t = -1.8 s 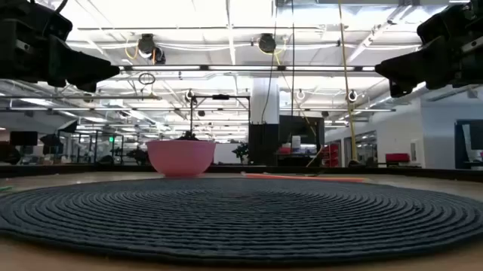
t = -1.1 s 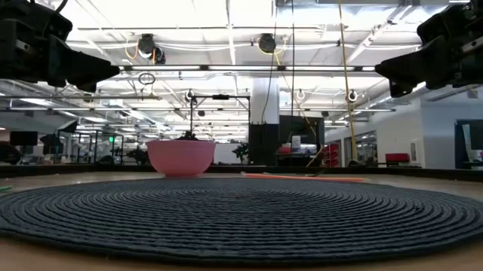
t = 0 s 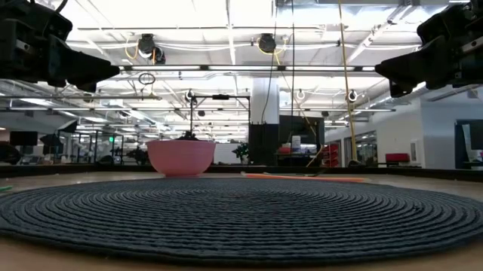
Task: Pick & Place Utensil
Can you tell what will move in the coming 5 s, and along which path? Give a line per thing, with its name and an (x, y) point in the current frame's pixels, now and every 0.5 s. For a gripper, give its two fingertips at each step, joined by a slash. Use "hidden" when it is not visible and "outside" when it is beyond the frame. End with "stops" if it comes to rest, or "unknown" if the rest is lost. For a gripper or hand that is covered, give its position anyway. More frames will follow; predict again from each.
robot's left gripper: (118, 72)/(110, 67) (118, 72)/(110, 67) (119, 71)/(110, 66) (119, 60)/(111, 51) (124, 51)/(119, 40) (119, 25)/(113, 13) (136, 24)/(133, 13) (155, 31)/(157, 27) (159, 90)/(164, 89) (164, 129)/(173, 125) (164, 143)/(174, 138)
robot's right gripper: (380, 88)/(376, 90) (380, 88)/(376, 90) (381, 74)/(377, 79) (381, 64)/(376, 70) (382, 31)/(377, 37) (388, 15)/(382, 20) outside/(371, 3) (344, 23)/(342, 27) (339, 56)/(338, 57) (343, 65)/(342, 69) (345, 69)/(344, 73)

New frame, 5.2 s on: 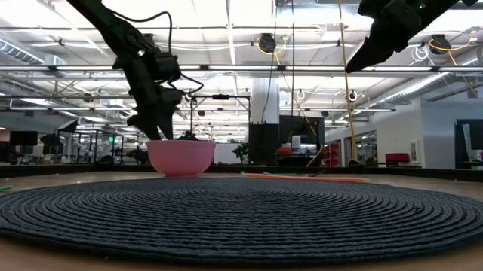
robot's left gripper: (161, 144)/(171, 139) (159, 145)/(166, 142) (156, 147)/(162, 145) (154, 153)/(160, 151) (155, 153)/(161, 151) (159, 152)/(160, 151) stops

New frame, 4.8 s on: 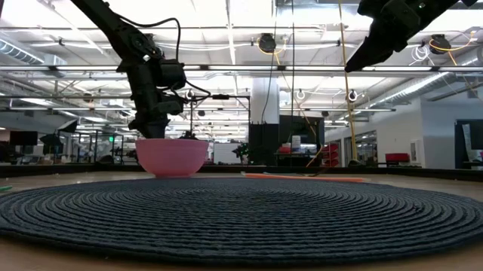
pink bowl: (172, 157) (175, 146) (178, 111) (180, 73) (181, 71) (183, 100) (182, 124) (181, 139) (180, 138) (181, 144) (181, 144)
robot's left gripper: (162, 151)/(162, 151) (167, 140)/(167, 140) (172, 116)/(172, 116) (183, 96)/(183, 96) (190, 93)/(190, 92) (190, 118)/(190, 118) (185, 131)/(185, 131) (184, 142)/(184, 141) (184, 145)/(184, 144) (190, 142)/(190, 139) (194, 102)/(194, 91)
robot's right gripper: (345, 68)/(344, 73) (345, 68)/(344, 73) (345, 68)/(344, 73) (341, 65)/(340, 69) (339, 61)/(337, 65) (338, 61)/(337, 65) (341, 76)/(340, 79) (339, 79)/(338, 82) (341, 73)/(340, 77) stops

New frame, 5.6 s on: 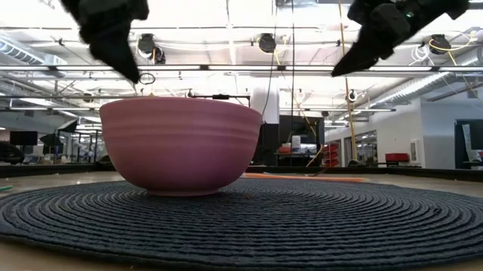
green-handled spoon: (4, 188) (4, 188) (4, 188) (4, 188) (4, 188) (4, 188) (4, 188) (3, 188) (8, 187) (15, 186) (11, 187)
robot's left gripper: (138, 85)/(139, 81) (94, 128)/(96, 121) outside outside outside outside outside outside outside outside outside
robot's right gripper: (330, 71)/(328, 76) (315, 75)/(316, 78) (318, 78)/(318, 80) (316, 73)/(316, 75) (310, 64)/(309, 67) (310, 64)/(310, 67) (310, 64)/(310, 67) (310, 65)/(310, 68) (313, 74)/(313, 77) (312, 73)/(311, 75) (311, 71)/(310, 74)

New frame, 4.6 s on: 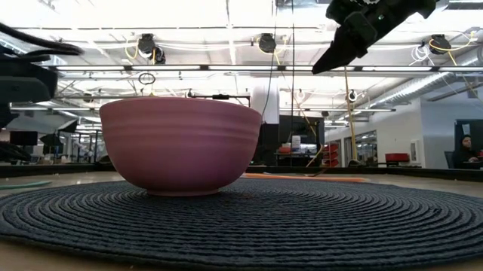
green-handled spoon: (17, 186) (9, 187) (9, 187) (10, 187) (11, 187) (17, 184) (32, 174) (39, 163) (57, 104) (140, 42) (186, 46)
robot's left gripper: outside outside outside outside outside outside outside (10, 167)/(10, 167) (89, 94)/(89, 94) (151, 40)/(151, 40) (196, 43)/(196, 43)

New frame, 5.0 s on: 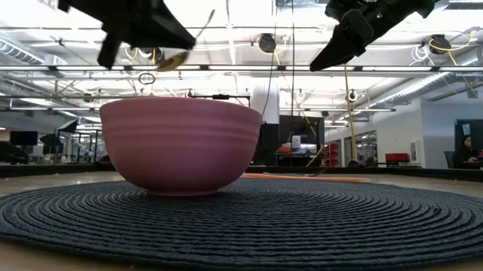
green-handled spoon: (186, 46) (220, 50) (218, 66) (211, 92) (196, 112) (192, 122) (193, 122) hidden hidden hidden hidden
robot's left gripper: (196, 43)/(196, 43) (226, 46)/(226, 46) (229, 70)/(229, 70) (212, 90)/(212, 90) (197, 108)/(197, 108) (194, 120)/(195, 120) (190, 121)/(199, 118) (194, 95)/(204, 92) (202, 23)/(203, 23) (178, 23)/(177, 21) (147, 54)/(149, 51)
robot's right gripper: (309, 68)/(309, 71) (311, 71)/(312, 75) (315, 75)/(316, 80) (315, 75)/(316, 80) (314, 75)/(315, 79) (314, 75)/(315, 80) (314, 75)/(315, 80) (314, 75)/(315, 80) (314, 75)/(315, 79) (311, 71)/(312, 76) (309, 74)/(310, 79)

